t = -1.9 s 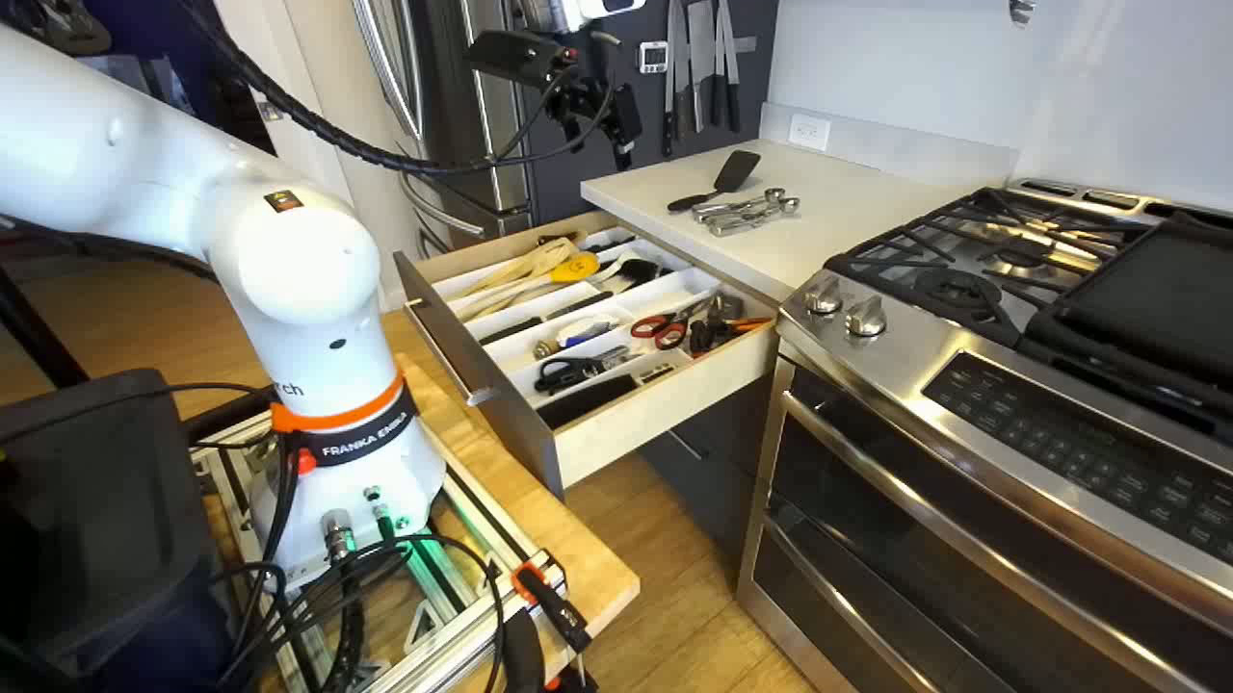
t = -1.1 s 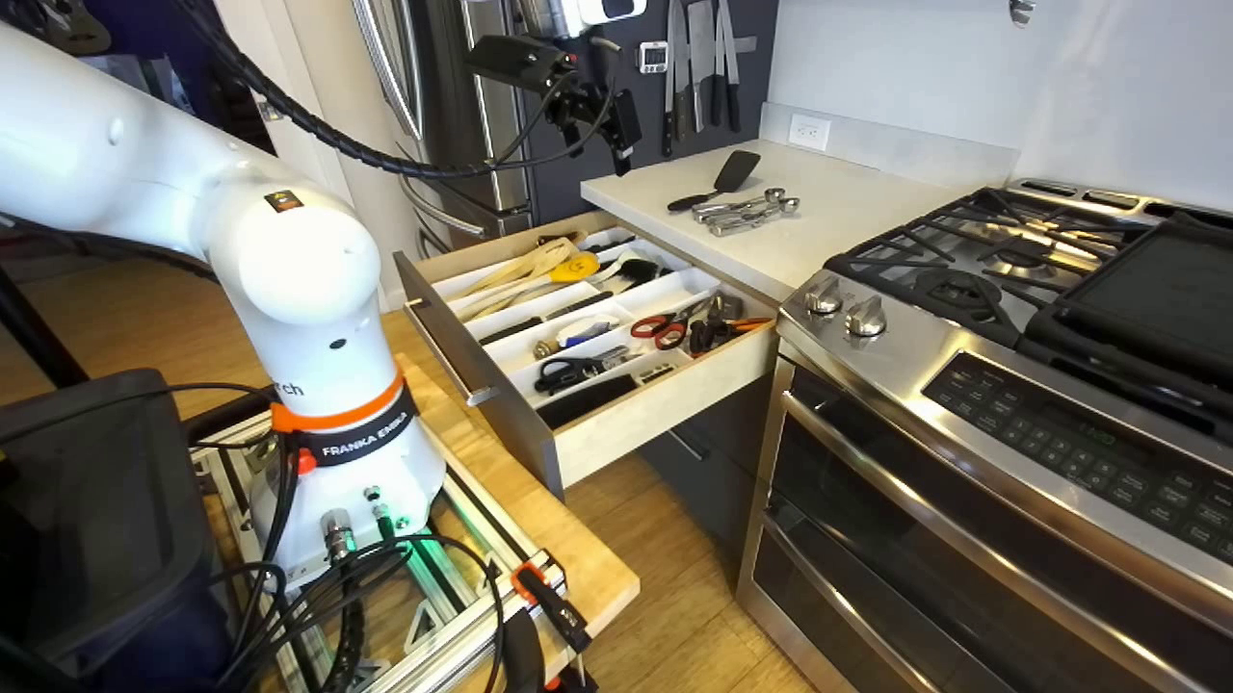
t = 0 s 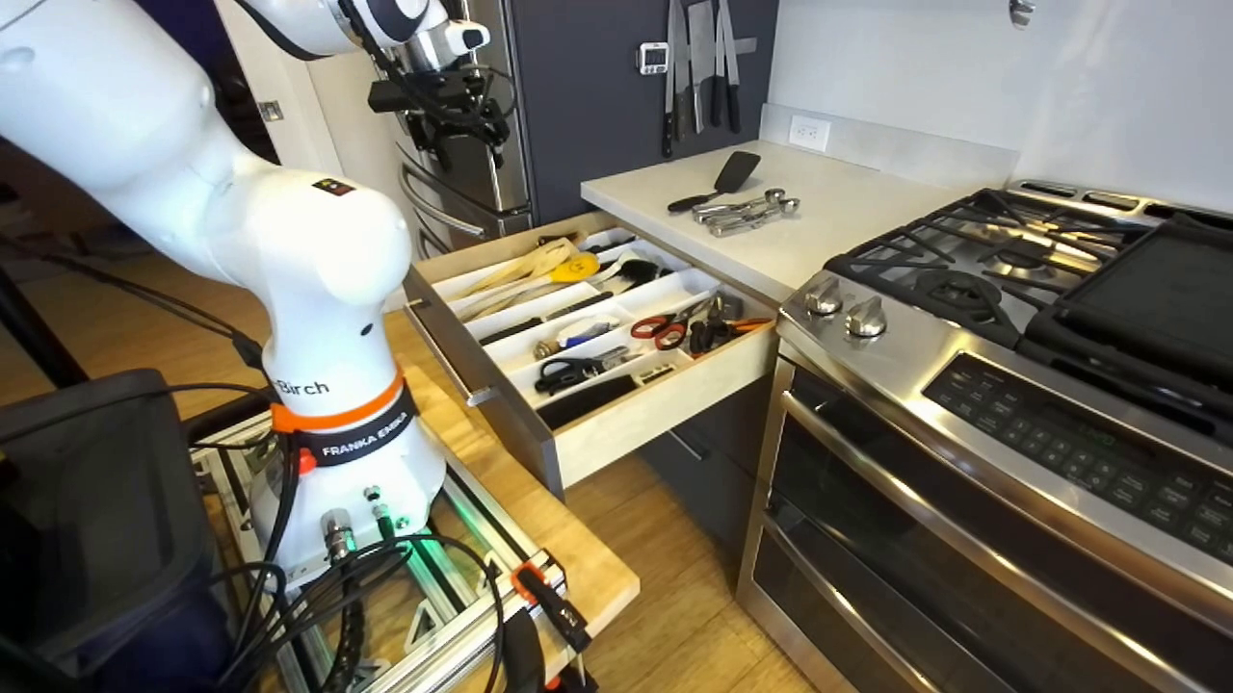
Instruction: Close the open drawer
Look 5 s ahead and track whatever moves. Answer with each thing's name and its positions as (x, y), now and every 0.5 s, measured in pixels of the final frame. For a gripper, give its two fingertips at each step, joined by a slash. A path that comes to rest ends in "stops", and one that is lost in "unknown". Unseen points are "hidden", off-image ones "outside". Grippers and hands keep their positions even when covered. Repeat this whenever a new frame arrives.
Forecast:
dark gray utensil drawer: (586, 331) (586, 331) (586, 331) (586, 331) (586, 331) (589, 330) (591, 329) (611, 320) (647, 302) (677, 289) (686, 285)
gripper: (499, 166)/(451, 171) (488, 166)/(440, 172) (454, 197)/(403, 200) (400, 241)/(365, 241) (385, 276)/(381, 276) (396, 291)/(395, 291) (414, 292)/(414, 292) (441, 286)/(441, 286) (492, 273)/(492, 274) (541, 275)/(541, 275) (554, 272)/(553, 272)

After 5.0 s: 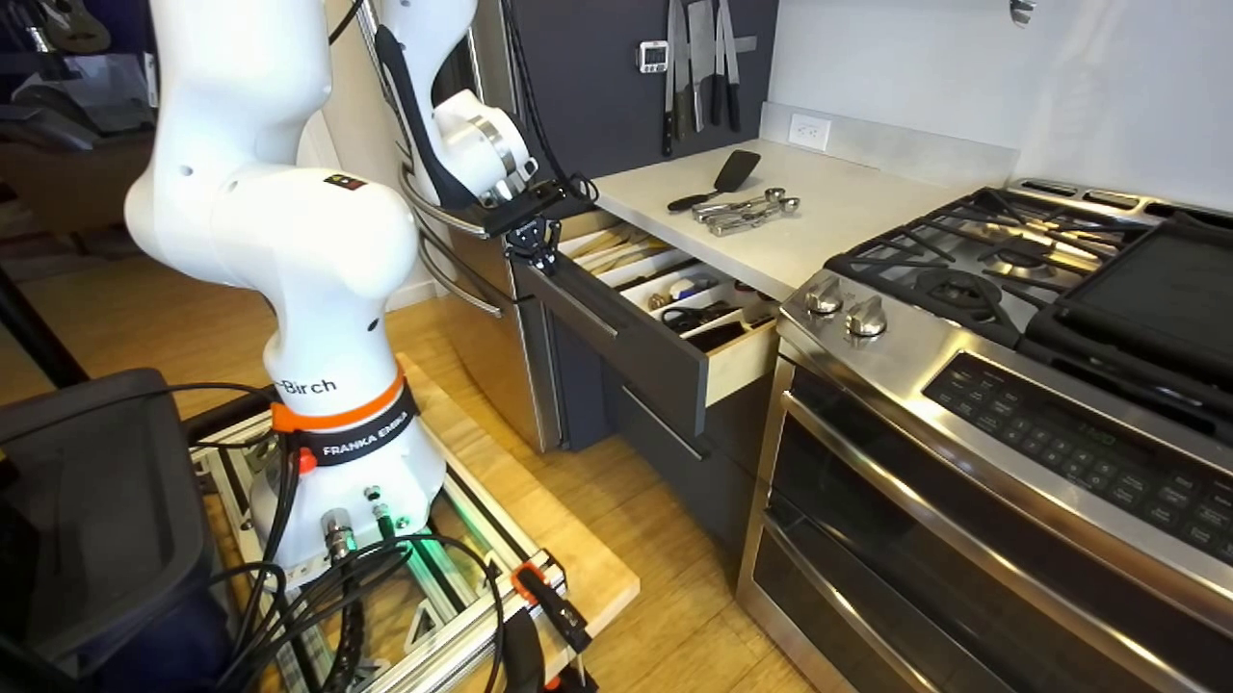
dark gray utensil drawer: (686, 285) (688, 284) (701, 278) (715, 271) (727, 265) (731, 263) (736, 261) stops
gripper: (554, 272)/(553, 272) (564, 279)/(564, 279) (596, 270)/(595, 270) (625, 268)/(625, 268) (647, 277)/(647, 277) (661, 272)/(660, 272) (630, 232)/(630, 233) (597, 207)/(597, 207) (597, 219)/(597, 219) (597, 233)/(597, 233) (608, 232)/(607, 232)

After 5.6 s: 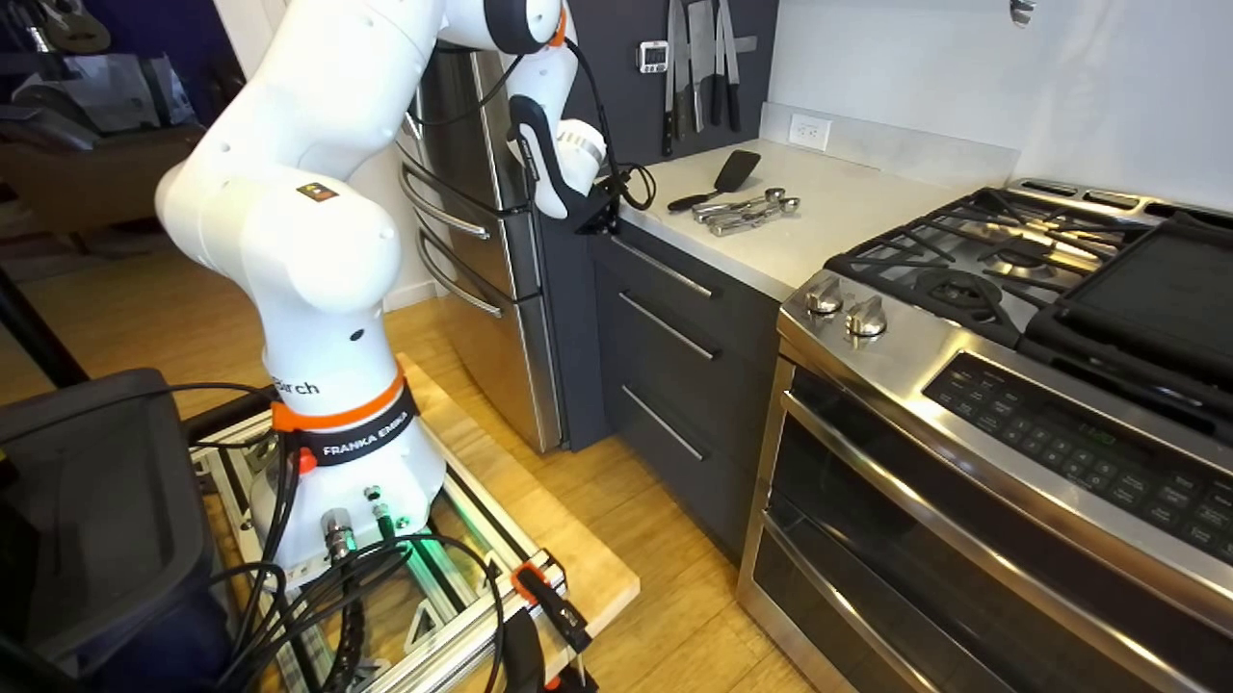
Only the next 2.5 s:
gripper: (616, 233)/(616, 233) (615, 232)/(615, 232) (556, 230)/(556, 230) (527, 268)/(504, 274) (535, 303)/(492, 307) (545, 301)/(502, 305)

